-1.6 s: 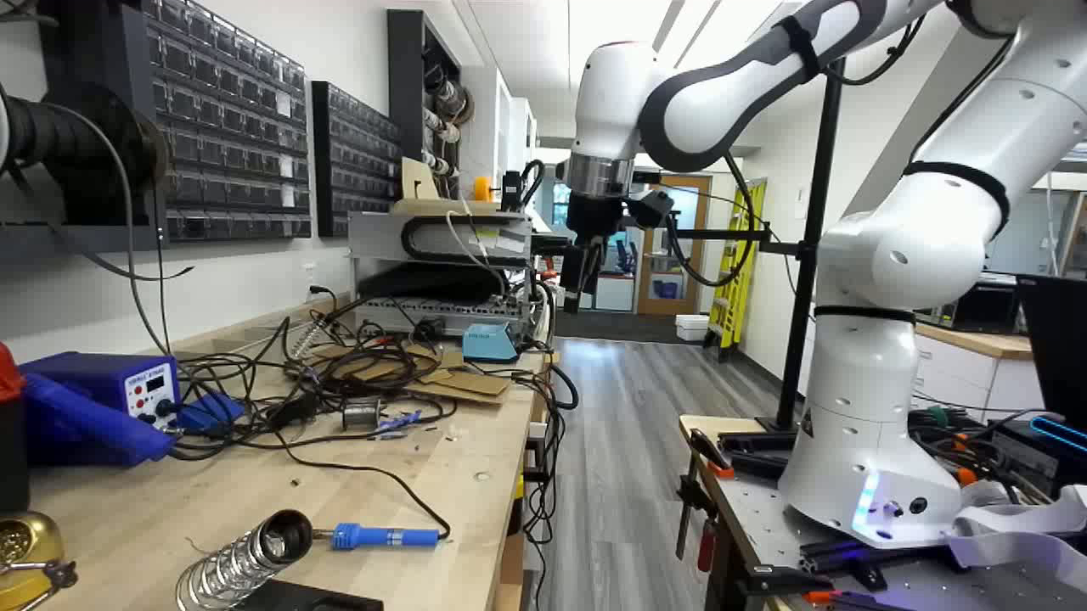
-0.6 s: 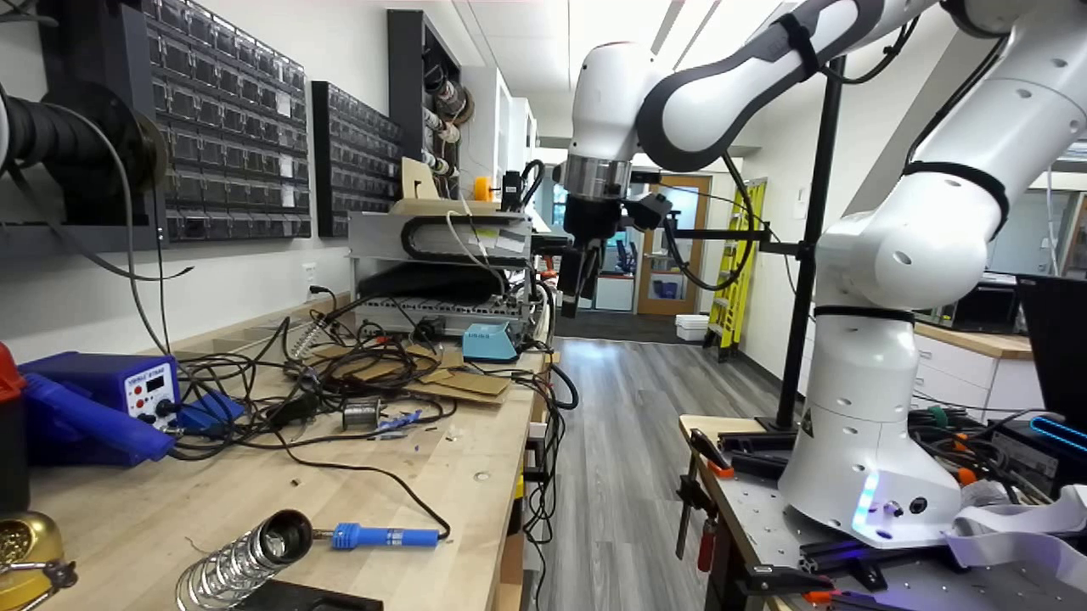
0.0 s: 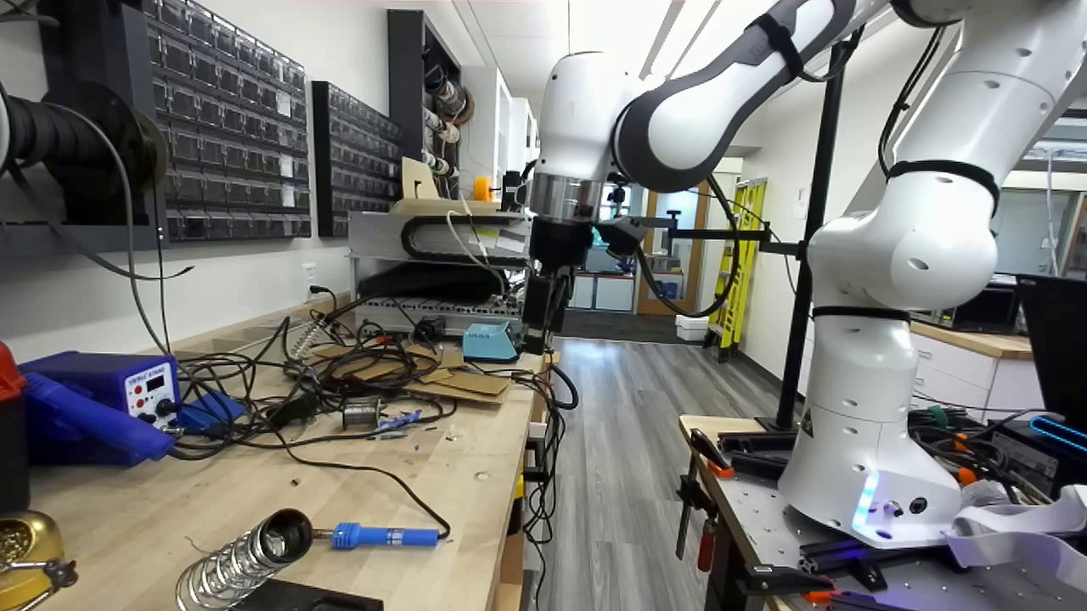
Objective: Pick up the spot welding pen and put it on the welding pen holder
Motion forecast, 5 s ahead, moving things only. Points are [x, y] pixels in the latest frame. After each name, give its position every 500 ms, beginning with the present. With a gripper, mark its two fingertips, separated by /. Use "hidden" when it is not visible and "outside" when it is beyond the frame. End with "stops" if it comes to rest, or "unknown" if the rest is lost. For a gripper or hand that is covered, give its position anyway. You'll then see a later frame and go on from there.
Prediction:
gripper: [552, 330]/[534, 351] [522, 365]/[502, 391] [521, 363]/[501, 388] [521, 365]/[502, 391] [510, 373]/[494, 401] [484, 396]/[468, 429] [452, 425]/[435, 462] [424, 452]/[407, 494] [403, 483]/[385, 530] [402, 502]/[383, 550] [405, 511]/[389, 553]

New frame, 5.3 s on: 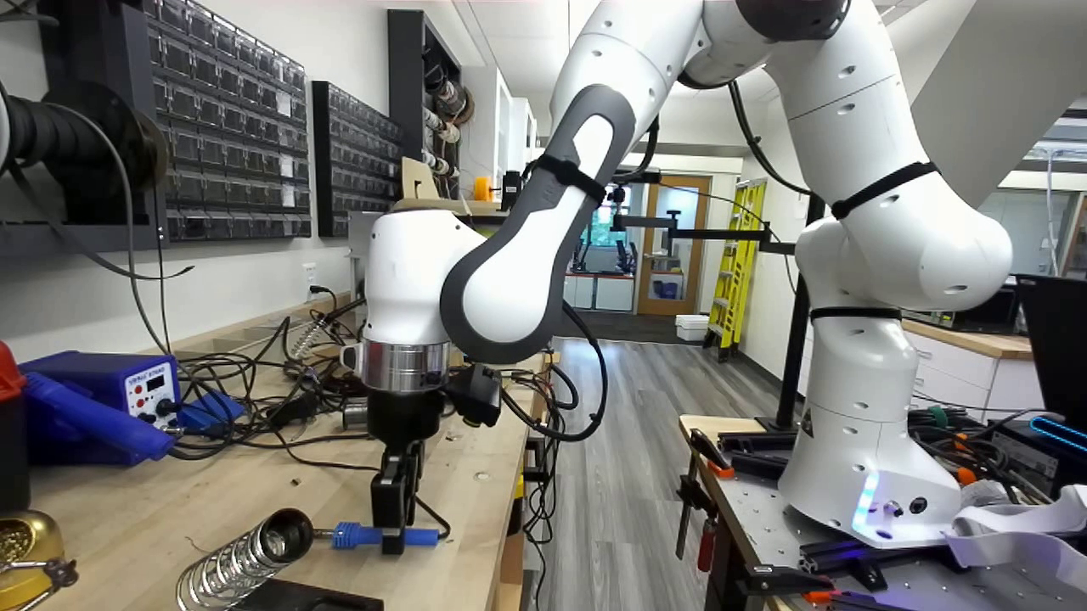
blue soldering pen: [346, 536] [348, 535] [342, 506] [346, 465] [355, 421] [366, 380] [403, 384] [410, 422] [414, 450] [431, 455] [420, 466]
gripper: [403, 522]/[392, 549] [409, 533]/[407, 543] [402, 515]/[400, 524] [406, 450]/[404, 458] [415, 396]/[414, 403] [435, 368]/[435, 375] [470, 365]/[471, 372] [488, 398]/[489, 407] [491, 419]/[493, 430] [507, 421]/[508, 432] [506, 441]/[507, 453]

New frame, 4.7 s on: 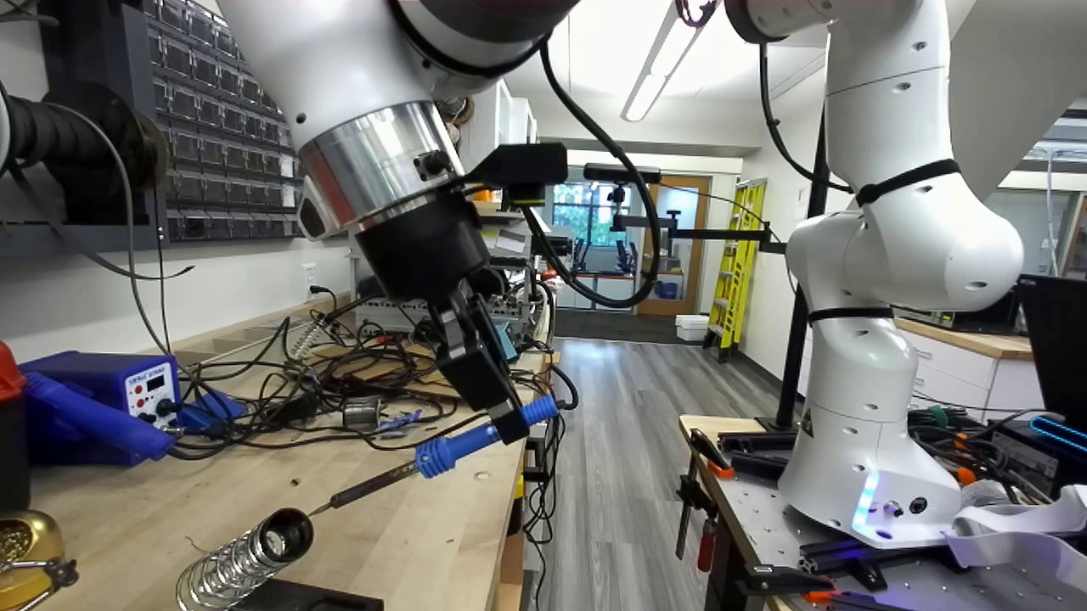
blue soldering pen: [437, 457] [412, 471] [388, 486] [370, 486] [351, 499] [332, 514] [321, 511] [322, 496] [325, 500] [313, 512] [307, 518]
metal coil pen holder: [263, 574] [259, 573] [255, 572] [252, 572] [246, 574] [240, 576] stops
gripper: [510, 424]/[511, 436] [496, 450]/[496, 463] [461, 461]/[459, 474] [444, 446]/[442, 459] [427, 450]/[424, 463] [408, 481]/[405, 496] [398, 478]/[395, 494] [397, 449]/[394, 464] [401, 463]/[399, 479] [392, 472]/[390, 489] [382, 480]/[378, 498]

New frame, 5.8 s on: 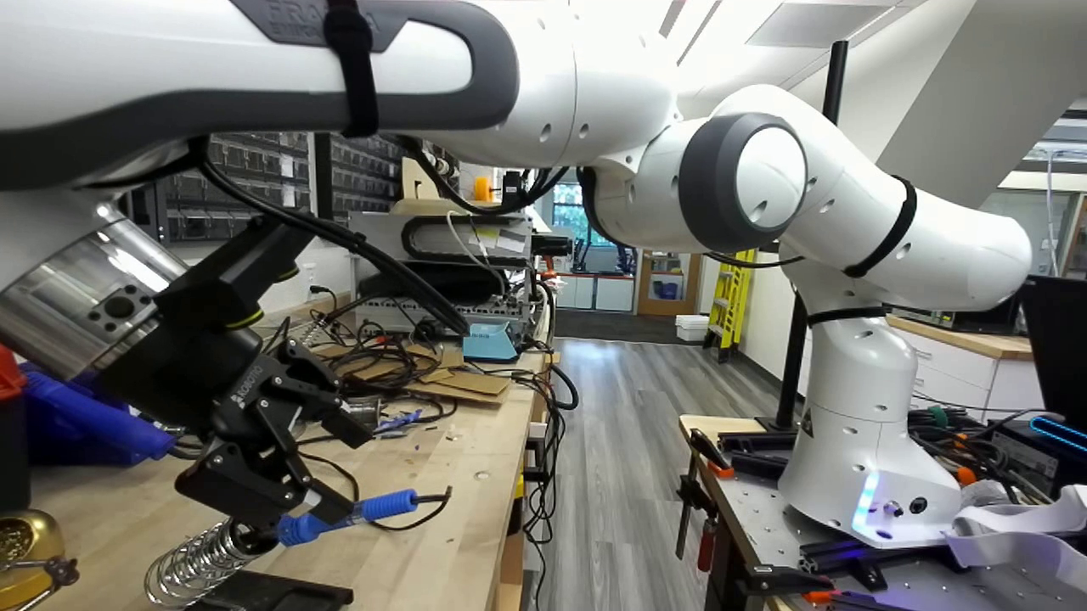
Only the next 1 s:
gripper: [362, 447]/[343, 513] [324, 395]/[283, 473] [232, 343]/[145, 407]

